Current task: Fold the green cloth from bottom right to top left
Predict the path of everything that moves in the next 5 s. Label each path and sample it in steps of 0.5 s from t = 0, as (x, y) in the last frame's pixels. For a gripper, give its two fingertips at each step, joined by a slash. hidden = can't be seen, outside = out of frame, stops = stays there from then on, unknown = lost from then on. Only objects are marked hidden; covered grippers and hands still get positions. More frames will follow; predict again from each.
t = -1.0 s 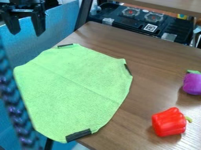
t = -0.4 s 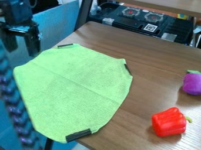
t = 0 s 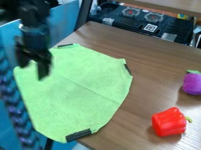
green cloth: (72, 89) (72, 89) (72, 89) (72, 89) (72, 89) (70, 91) (68, 94) (66, 94) (66, 88) (67, 80) (65, 75)
black robot gripper: (23, 67)/(42, 79) (24, 85)/(37, 105) (26, 113)/(39, 129) (39, 131)/(50, 141) (51, 142)/(60, 147) (54, 147)/(62, 149) (50, 146)/(58, 149) (54, 114)/(62, 120) (53, 81)/(60, 86) (51, 53)/(56, 57) (48, 47)/(56, 52)

